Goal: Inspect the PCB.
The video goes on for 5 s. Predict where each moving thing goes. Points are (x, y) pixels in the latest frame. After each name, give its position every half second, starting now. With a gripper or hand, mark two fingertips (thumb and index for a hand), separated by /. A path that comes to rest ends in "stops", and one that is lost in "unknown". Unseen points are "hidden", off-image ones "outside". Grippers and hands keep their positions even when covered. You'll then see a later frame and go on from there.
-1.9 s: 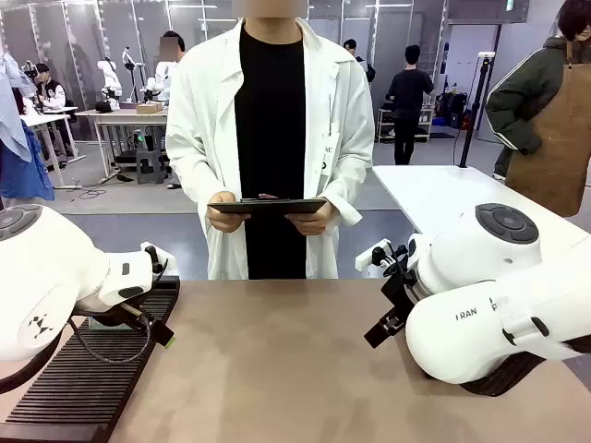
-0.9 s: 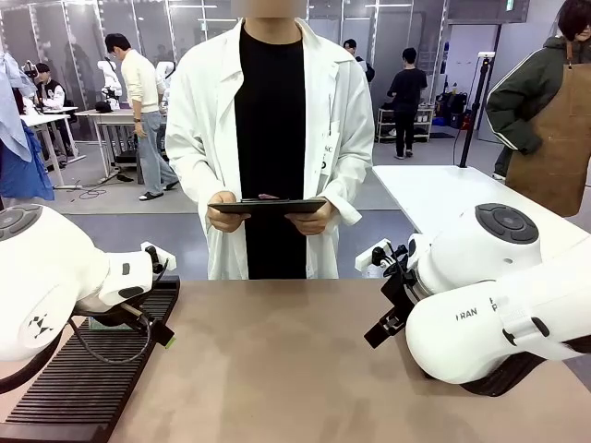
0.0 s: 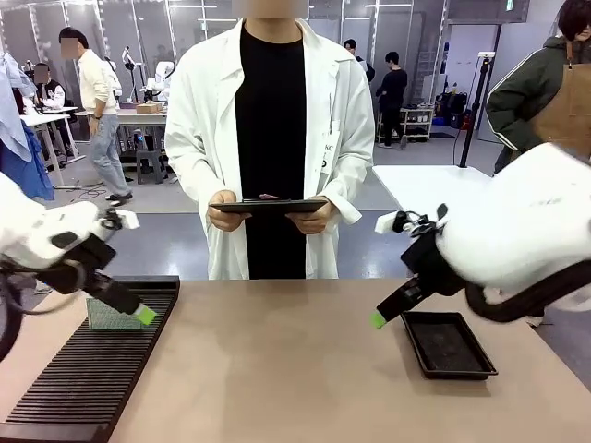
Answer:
left gripper: (149, 321)/(153, 317) outside outside outside outside outside (18, 260)/(9, 236) (38, 270)/(36, 243) (49, 281)/(55, 249) (43, 286)/(62, 250) (63, 285)/(90, 257)
right gripper: (376, 324)/(372, 319) (446, 330)/(437, 333) (516, 335)/(503, 347) (571, 340)/(555, 358) (567, 340)/(552, 359) (566, 341)/(551, 359) (566, 341)/(551, 359) (566, 341)/(551, 359) (566, 341)/(552, 360) (582, 350)/(563, 373) outside

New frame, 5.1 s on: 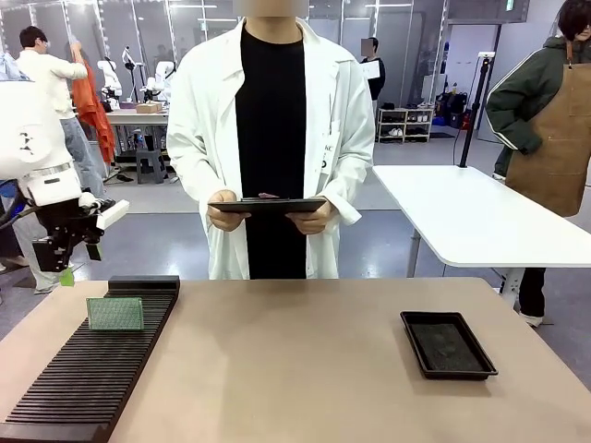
green circuit board: (115, 314) (115, 314) (115, 314) (115, 314) (115, 314) (113, 316) (107, 301) (89, 289) (81, 278) (127, 263) (172, 248)
left gripper: (67, 285)/(96, 259) (78, 294)/(102, 270) (80, 309)/(105, 288) (79, 319)/(104, 300) (88, 324)/(102, 311) (94, 317)/(96, 315) (89, 302)/(91, 299) (72, 295)/(72, 295) (66, 288)/(64, 291) (116, 271)/(115, 274) (166, 254)/(165, 257)

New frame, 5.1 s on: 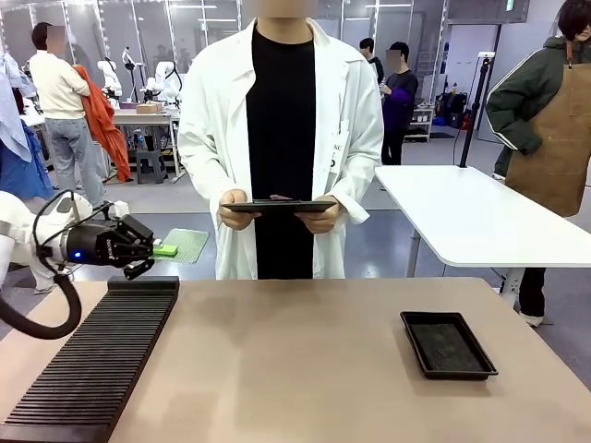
green circuit board: (181, 246) (188, 241) (188, 242) (188, 242) (188, 242) (188, 242) (188, 242) (188, 242) (190, 240) (191, 238) (193, 236)
black clipboard with paper: (278, 206) (278, 207) (278, 207) (281, 208) (289, 207) (298, 206) (303, 200) (308, 191) (305, 195) (300, 202) (295, 209)
maroon pen: (281, 197) (281, 198) (281, 199) (285, 199) (295, 200) (304, 200) (309, 193) (313, 181) (312, 187) (309, 196) (307, 206)
left gripper: (176, 250)/(175, 254) (184, 246)/(183, 249) (184, 246)/(183, 250) (184, 246)/(183, 250) (184, 246)/(183, 250) (184, 246)/(183, 250) (184, 246)/(183, 250) (184, 246)/(183, 250) (183, 243)/(183, 254) (181, 239)/(184, 258) (180, 235)/(185, 262)
hand on the left: (242, 200)/(261, 214) (242, 200)/(261, 215) (242, 201)/(262, 215) (238, 203)/(257, 217) (215, 205)/(234, 220) (191, 207)/(210, 224) (186, 216)/(199, 226) (186, 227)/(201, 225) (187, 228)/(201, 225) (190, 227)/(200, 226) (192, 225)/(199, 226)
hand on the right: (318, 198)/(295, 214) (318, 199)/(295, 214) (318, 200)/(296, 214) (319, 200)/(298, 215) (321, 201)/(305, 213) (323, 202)/(312, 211) (328, 195)/(315, 205) (332, 186)/(315, 199) (330, 189)/(316, 203) (326, 197)/(318, 211) (322, 204)/(319, 218)

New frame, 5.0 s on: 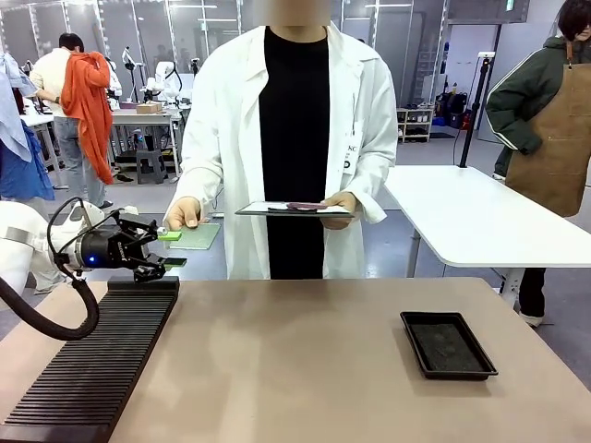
green circuit board: (193, 236) (212, 204) (235, 173) (274, 155) (296, 162) (293, 165) (294, 161) (299, 151) (303, 140) (298, 148) (299, 177)
black clipboard with paper: (295, 209) (300, 215) (302, 218) (295, 214) (293, 211) (296, 211) (296, 212) (297, 214) (298, 216) (301, 217) (304, 219)
maroon pen: (307, 206) (312, 212) (314, 216) (308, 211) (305, 208) (308, 210) (308, 212) (309, 214) (310, 217) (313, 217) (316, 218)
left gripper: (180, 235)/(185, 262) (175, 231)/(181, 267) (171, 227)/(178, 270) (171, 227)/(178, 270) (158, 221)/(166, 267) (59, 244)/(73, 298) outside outside outside outside outside
hand on the left: (192, 225)/(199, 226) (212, 192)/(214, 203) (231, 161)/(232, 178) (253, 143)/(261, 157) (276, 158)/(286, 168) (273, 159)/(284, 170) (275, 154)/(287, 169) (279, 144)/(294, 167) (284, 134)/(301, 164) (278, 158)/(296, 162) (279, 175)/(291, 183)
hand on the right: (322, 204)/(319, 218) (326, 207)/(324, 223) (329, 208)/(326, 226) (324, 205)/(323, 223) (322, 203)/(320, 220) (323, 203)/(321, 221) (323, 204)/(323, 222) (325, 205)/(325, 222) (326, 207)/(327, 222) stops

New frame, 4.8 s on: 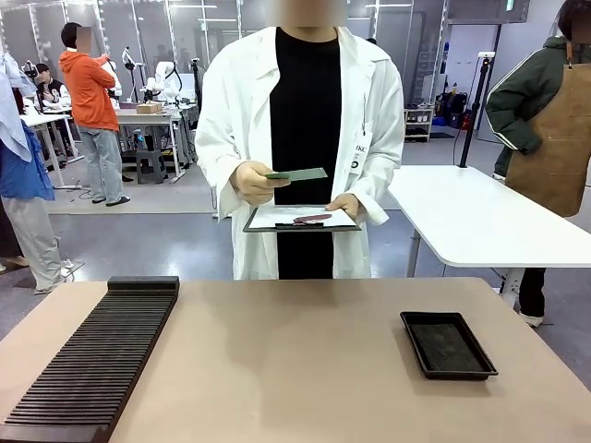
green circuit board: (296, 174) (302, 180) (323, 180) (344, 180) (365, 196) (375, 207) (382, 213) stops
black clipboard with paper: (301, 218) (307, 220) (323, 225) (338, 231) (339, 230) (338, 230) (340, 229) (344, 229) stops
maroon pen: (313, 218) (319, 219) (337, 224) (355, 230) (361, 226) hidden hidden hidden hidden hidden hidden
right gripper: outside outside outside outside outside outside outside outside (522, 204)/(506, 268) (435, 192)/(431, 253) (390, 189)/(391, 244)
hand on the left: (276, 174)/(289, 182) (284, 177)/(295, 186) (307, 175)/(311, 186) (329, 173)/(327, 186) (347, 195)/(348, 203) (357, 203)/(357, 213) (366, 207)/(365, 219) stops
hand on the right: (328, 208)/(329, 223) (331, 209)/(333, 224) (344, 213)/(346, 227) (356, 217)/(359, 231) (354, 213)/(357, 229) (355, 211)/(357, 228) (361, 209)/(359, 228) (368, 209)/(363, 228) stops

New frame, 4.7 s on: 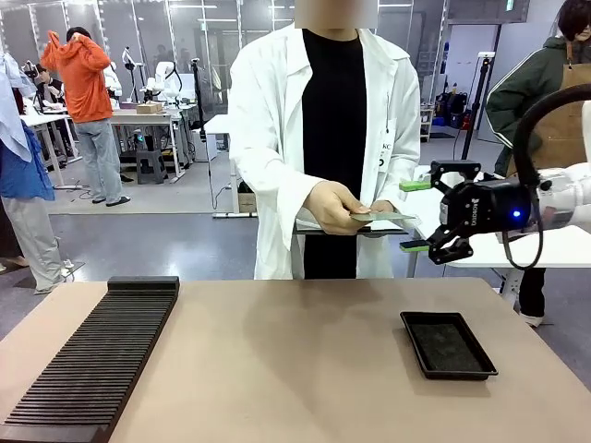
green circuit board: (383, 217) (380, 217) (376, 216) (372, 214) (370, 216) (370, 218) (370, 218) (369, 218) (372, 219) (387, 226) (401, 233)
black clipboard with paper: (347, 229) (346, 229) (345, 228) (343, 227) (342, 227) (340, 227) (336, 228) (327, 229) (321, 227) (313, 221) (306, 215)
maroon pen: hidden hidden hidden hidden hidden hidden hidden (346, 229) (338, 225) (325, 217) (312, 208)
right gripper: (401, 186)/(401, 246) (383, 191)/(385, 242) (370, 199)/(372, 235) (361, 212)/(362, 224) (359, 218)/(360, 225) (359, 220)/(360, 226) (359, 220)/(360, 226) (359, 220)/(360, 226) (362, 221)/(363, 228) (377, 230)/(378, 237) (391, 239)/(393, 246)
hand on the left: (368, 210)/(368, 222) (366, 210)/(365, 222) (363, 208)/(361, 222) (361, 202)/(356, 220) (360, 205)/(355, 223) (361, 206)/(355, 224) (358, 201)/(353, 225) (340, 178)/(341, 229) (311, 175)/(328, 223) (313, 186)/(316, 217) (316, 198)/(303, 211)
hand on the right: (371, 209)/(367, 229) (369, 209)/(365, 228) (368, 209)/(363, 228) (367, 209)/(362, 227) (365, 209)/(361, 227) (363, 208)/(359, 227) (359, 208)/(356, 227) (351, 207)/(348, 227) (343, 206)/(340, 224) (337, 205)/(333, 219) (330, 203)/(326, 214)

